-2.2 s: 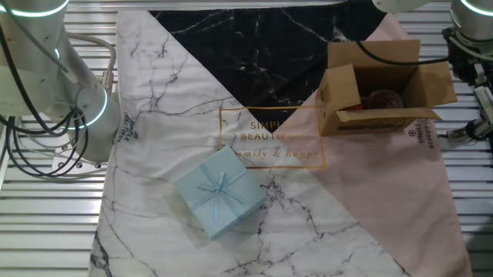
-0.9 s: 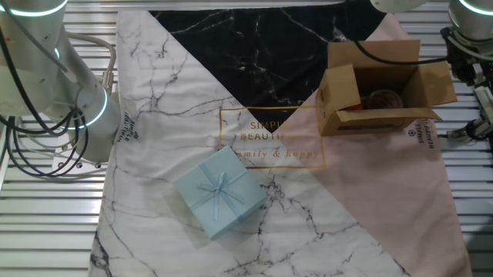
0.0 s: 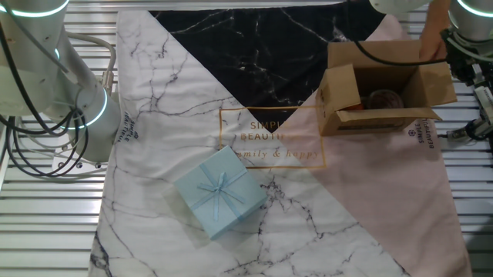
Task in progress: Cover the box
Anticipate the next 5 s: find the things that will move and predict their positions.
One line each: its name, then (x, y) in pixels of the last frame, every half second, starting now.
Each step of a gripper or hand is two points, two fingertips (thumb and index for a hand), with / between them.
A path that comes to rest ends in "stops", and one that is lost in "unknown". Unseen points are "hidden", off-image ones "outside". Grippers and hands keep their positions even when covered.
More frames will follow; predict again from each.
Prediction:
brown cardboard box: (381, 90) (378, 91) (373, 93) stops
human hand: (418, 59)/(422, 72) (416, 48)/(421, 67) (414, 34)/(421, 61) (412, 23)/(420, 56) outside outside outside outside outside outside outside
gripper: (456, 73)/(456, 73) (456, 73)/(456, 73) (456, 73)/(456, 73) (455, 74)/(455, 74) (455, 77)/(455, 77) (453, 78)/(453, 78) (451, 81)/(451, 81) (450, 83)/(450, 83) stops

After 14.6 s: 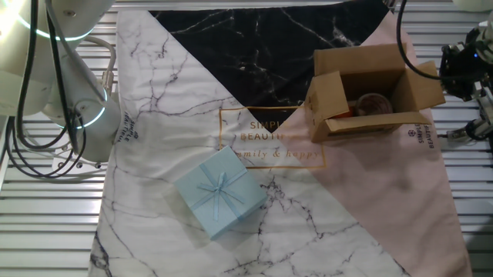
brown cardboard box: (370, 94) (369, 94) (368, 94) (367, 94) (365, 93) (363, 93) stops
gripper: (439, 88)/(439, 88) (438, 87)/(438, 87) (436, 86)/(436, 86) (431, 85)/(431, 85) (426, 84)/(426, 84) (423, 82)/(423, 82) (419, 79)/(419, 79) (416, 80)/(416, 80) (411, 82)/(411, 82) stops

